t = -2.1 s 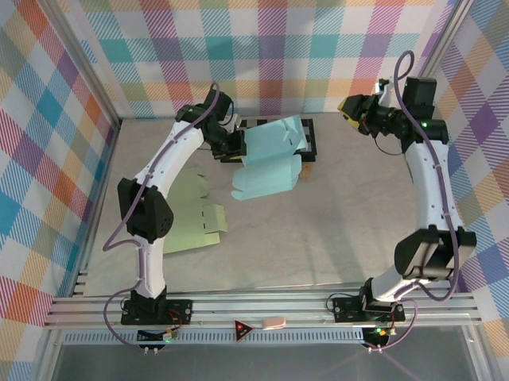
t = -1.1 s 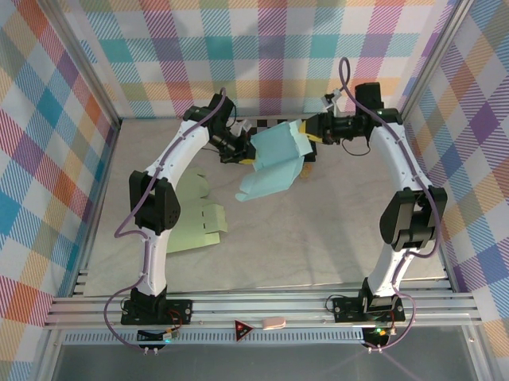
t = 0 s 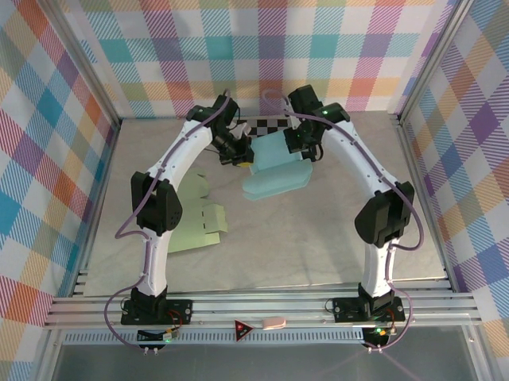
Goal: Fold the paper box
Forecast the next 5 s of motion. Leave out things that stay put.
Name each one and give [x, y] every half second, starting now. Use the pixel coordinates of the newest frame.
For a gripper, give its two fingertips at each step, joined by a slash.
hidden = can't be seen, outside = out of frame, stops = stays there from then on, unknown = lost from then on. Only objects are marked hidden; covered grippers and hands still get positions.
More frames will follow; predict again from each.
light blue paper box: [277, 164] [280, 165] [283, 166] [285, 165] [284, 165] [283, 165] [286, 164] [284, 164] [282, 164] [283, 172] [282, 192]
robot's left gripper: [252, 165]/[252, 165] [254, 165]/[254, 165] [257, 166]/[257, 166] [258, 164]/[259, 164] [258, 164]/[258, 164] [257, 164]/[258, 164] [258, 162]/[259, 162] [257, 162]/[258, 162] [258, 161]/[258, 161] [258, 167]/[259, 166] [262, 189]/[264, 188]
robot's right gripper: [295, 143]/[295, 143] [295, 141]/[298, 140] [297, 139]/[302, 137] [302, 136]/[303, 135] [297, 139]/[305, 136] [300, 150]/[307, 148] [307, 145]/[308, 145] [298, 149]/[312, 144] [298, 141]/[309, 138] [302, 148]/[303, 148] [304, 175]/[305, 175]

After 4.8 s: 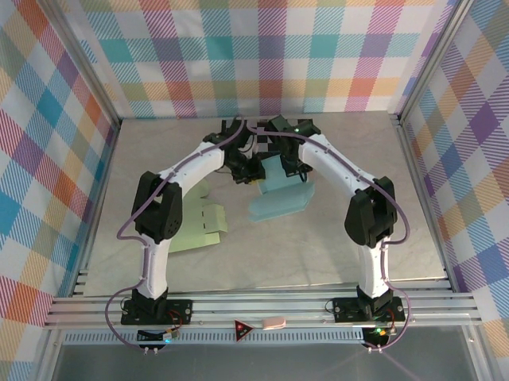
light blue paper box: [282, 187] [282, 203] [279, 203] [280, 203] [280, 203] [279, 203] [278, 202] [278, 202] [277, 201] [283, 199] [287, 197]
robot's left gripper: [261, 181]/[263, 180] [263, 197]/[264, 197] [259, 199]/[263, 198] [257, 203]/[264, 201] [252, 187]/[262, 184] [257, 187]/[261, 186] [257, 187]/[258, 187] [257, 188]/[260, 188] [250, 191]/[262, 189] [249, 166]/[263, 160] [241, 151]/[254, 143]
robot's right gripper: [303, 168]/[305, 167] [304, 185]/[305, 185] [302, 188]/[303, 188] [302, 189]/[304, 189] [304, 188]/[305, 187] [303, 188]/[305, 188] [302, 188]/[303, 188] [302, 188]/[303, 188] [302, 189]/[303, 188] [305, 192]/[307, 192] [305, 223]/[305, 224]

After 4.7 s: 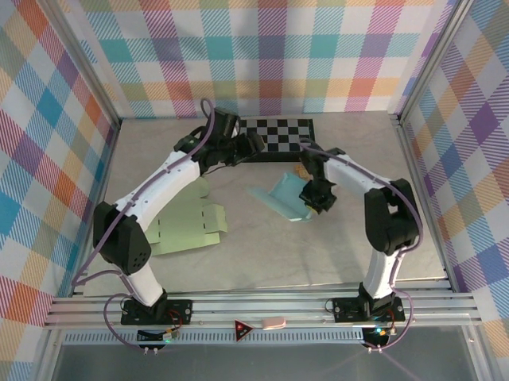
robot's left gripper: [247, 153]/[260, 146] [238, 158]/[251, 152] [236, 168]/[249, 163] [241, 175]/[254, 171] [230, 176]/[242, 171] [228, 181]/[241, 176] [228, 183]/[240, 178] [229, 187]/[242, 183] [237, 192]/[250, 188] [240, 179]/[254, 178] [250, 176]/[263, 179]
robot's right gripper: [313, 210]/[314, 211] [300, 220]/[300, 221] [296, 215]/[297, 226] [302, 162]/[311, 178] [265, 171]/[280, 175] [271, 172]/[271, 172] [292, 161]/[292, 161] [302, 167]/[302, 167] [303, 170]/[303, 175] [302, 137]/[315, 150] [310, 181]/[326, 181]

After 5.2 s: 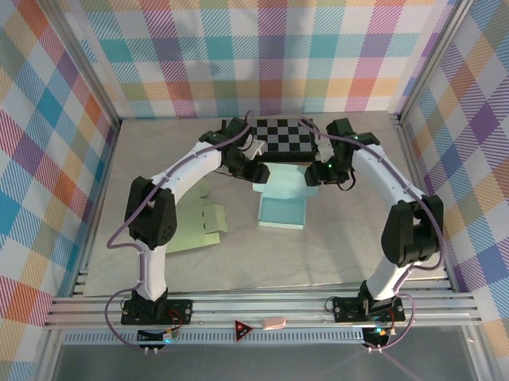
light blue paper box: [284, 194] [283, 194] [283, 195] [283, 193] [275, 183] [263, 176] [260, 177] [260, 183] [262, 184] stops
robot's left gripper: [253, 177]/[265, 180] [257, 179]/[264, 181] [261, 178]/[263, 179] [261, 180]/[261, 180] [254, 171]/[254, 171] [241, 162]/[242, 162] [240, 168]/[240, 168] [240, 180]/[240, 180] [242, 184]/[242, 184] stops
robot's right gripper: [310, 183]/[323, 182] [305, 182]/[313, 179] [309, 185]/[314, 183] [309, 185]/[311, 185] [299, 172]/[300, 172] [283, 166]/[283, 166] [280, 169]/[280, 169] [281, 180]/[281, 180] [274, 183]/[284, 183] [274, 181]/[289, 190] [275, 174]/[282, 194]

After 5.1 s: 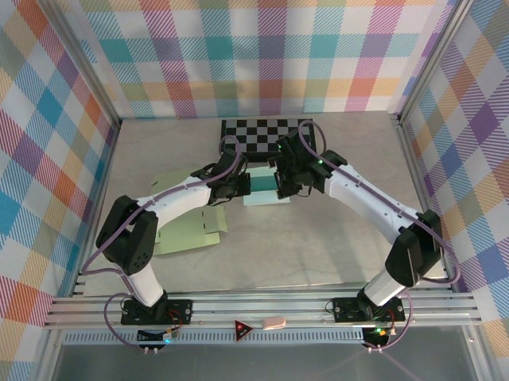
light blue paper box: [266, 186] [267, 186] [266, 191] [266, 191] [268, 195] [271, 201] [272, 203] [268, 202] [264, 201] [259, 198] [258, 197]
robot's left gripper: [244, 186]/[244, 186] [244, 186]/[244, 186] [244, 190]/[244, 190] [244, 191]/[244, 191] [244, 191]/[244, 191] [233, 202]/[247, 199] [225, 200]/[239, 194] [221, 193]/[235, 187] [229, 197]/[240, 188] [232, 187]/[240, 176] [231, 187]/[239, 175]
robot's right gripper: [272, 168]/[277, 188] [264, 167]/[267, 181] [267, 173]/[268, 178] [267, 162]/[270, 176] [267, 171]/[269, 179] [273, 192]/[273, 192] [270, 177]/[270, 177] [276, 196]/[276, 196] [269, 182]/[270, 182] [267, 184]/[267, 184] [265, 178]/[265, 178]

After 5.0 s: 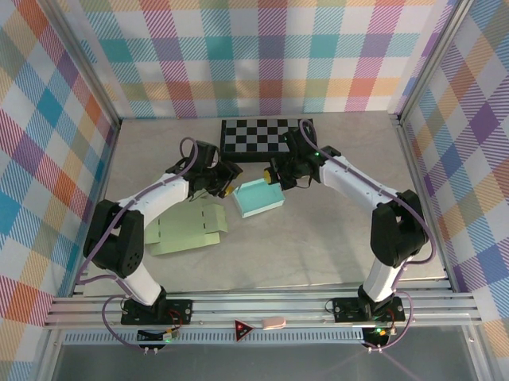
robot's left gripper: [232, 187]/[240, 175] [230, 191]/[239, 178] [235, 188]/[243, 175] [238, 188]/[244, 176] [239, 191]/[243, 184] stops
robot's right gripper: [265, 178]/[265, 178] [264, 179]/[264, 180] [264, 175]/[264, 175] [265, 174]/[265, 174] [263, 178]/[265, 183] [281, 143]/[293, 156] [284, 167]/[293, 174] [276, 172]/[284, 179] [283, 171]/[292, 178] [284, 180]/[293, 187] [278, 178]/[286, 186]

